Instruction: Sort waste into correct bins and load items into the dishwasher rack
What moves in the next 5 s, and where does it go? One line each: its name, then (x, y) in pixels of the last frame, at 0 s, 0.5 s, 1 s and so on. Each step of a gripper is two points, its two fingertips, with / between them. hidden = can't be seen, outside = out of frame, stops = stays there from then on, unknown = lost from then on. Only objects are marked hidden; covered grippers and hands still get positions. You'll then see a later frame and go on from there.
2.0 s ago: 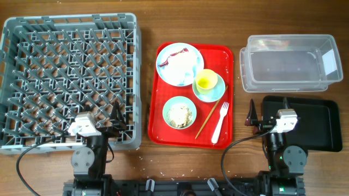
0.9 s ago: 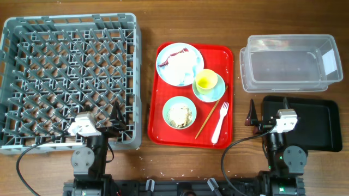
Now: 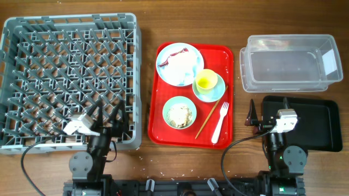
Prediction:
light green bowl: (179, 112) (179, 112) (179, 112) (179, 112) (179, 112) (179, 112) hidden (181, 112) (186, 109) (218, 94) (300, 95)
rice and food scraps: (179, 115) (179, 115) (179, 115) (179, 115) (179, 115) (179, 115) hidden hidden hidden hidden (300, 98)
robot's left gripper: (99, 101)/(120, 100) (71, 110)/(90, 97) (69, 114)/(89, 99) stops
robot's right gripper: (252, 100)/(283, 98) (253, 99)/(283, 98) (265, 108)/(279, 93) (222, 75)/(238, 58) (161, 107)/(178, 95) (157, 111)/(175, 105) (160, 113)/(173, 111) (165, 116)/(169, 115) (171, 117)/(172, 117) (200, 86)/(200, 86) (298, 86)/(298, 86)

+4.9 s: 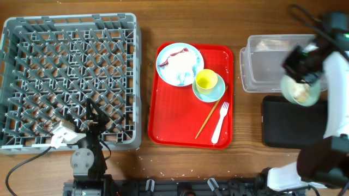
light green bowl: (300, 89) (300, 120) (305, 107) (305, 104) (305, 101) (309, 104) (273, 97) (183, 103) (176, 109) stops
rice and food scraps: (299, 91) (303, 126) (305, 122) (302, 124) (299, 125) stops
robot's left gripper: (69, 115)/(89, 100) (69, 115)/(89, 100) (69, 115)/(89, 100) (69, 115)/(89, 100) (69, 115)/(89, 100) (69, 115)/(89, 100) (69, 115)/(89, 100) (68, 115)/(88, 100) (68, 115)/(88, 100) (68, 115)/(88, 100) (93, 97)/(117, 98)
robot's right gripper: (289, 75)/(289, 75) (301, 104)/(301, 104) (315, 95)/(315, 96) (314, 94)/(314, 94) (318, 90)/(318, 90) (327, 96)/(326, 96) (315, 89)/(315, 89) (168, 110)/(168, 110) (160, 116)/(171, 112) (308, 50)/(336, 75) (305, 51)/(332, 75)

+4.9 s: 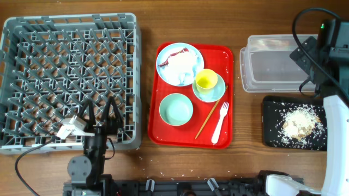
light green bowl: (176, 109) (176, 109) (176, 109) (176, 109) (176, 109) (177, 94) (82, 34) (71, 53) (68, 56) (64, 60) (63, 71)
robot's left gripper: (89, 100)/(110, 97) (148, 81)/(172, 87) (182, 105)/(204, 119) (188, 113)/(194, 117) (190, 115)/(192, 116) (194, 100)/(194, 100) (93, 32)/(93, 32) (72, 47)/(72, 47) (62, 52)/(62, 52) (62, 65)/(60, 63) (43, 70)/(43, 70)

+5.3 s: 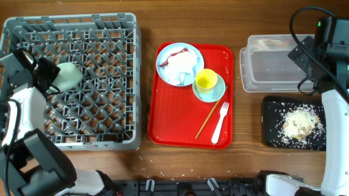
crumpled white napkin: (181, 67) (181, 67) (181, 67) (181, 67) (181, 67) (181, 67) (181, 67) hidden (278, 56) (270, 68) (270, 70)
robot's left gripper: (50, 68)/(50, 68) (81, 65)/(93, 53) (112, 76)/(138, 67) (59, 85)/(77, 64) stops
robot's right gripper: (304, 52)/(331, 75) (304, 51)/(331, 75) (304, 52)/(331, 75) (259, 17)/(281, 34) (144, 68)/(167, 56) (170, 63)/(188, 56) (169, 70)/(183, 64) (178, 57)/(179, 57) (276, 48)/(277, 49) (225, 27)/(242, 36) (152, 53)/(169, 64)

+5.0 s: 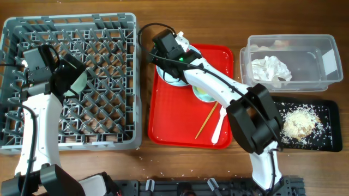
robot's left gripper: (59, 85)/(77, 64) (59, 85)/(77, 64) (59, 85)/(77, 64) (59, 85)/(77, 64) (59, 85)/(77, 64) (67, 87)/(84, 66) (186, 83)/(213, 91) (214, 81)/(227, 92) (217, 85)/(217, 86) (155, 32)/(156, 32) (99, 23)/(99, 23)
robot's right gripper: (152, 53)/(169, 64) (159, 59)/(168, 70) (173, 57)/(173, 57) (278, 37)/(282, 58) (185, 56)/(211, 58) (269, 26)/(294, 44) stops

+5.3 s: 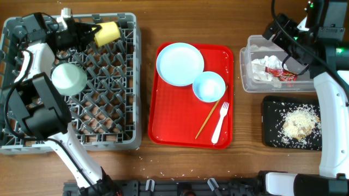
yellow cup: (106, 33) (95, 35) (95, 50) (98, 51) (97, 52) (96, 53) (95, 54) stops
robot's left gripper: (102, 28)/(102, 28) (86, 36)/(86, 33) (70, 45)/(73, 40) (106, 25)/(106, 25) (98, 39)/(98, 39) (97, 47)/(109, 38) (153, 61)/(169, 61) (203, 85)/(215, 92) (220, 94)/(229, 103) (220, 99)/(223, 101) (211, 70)/(212, 70)

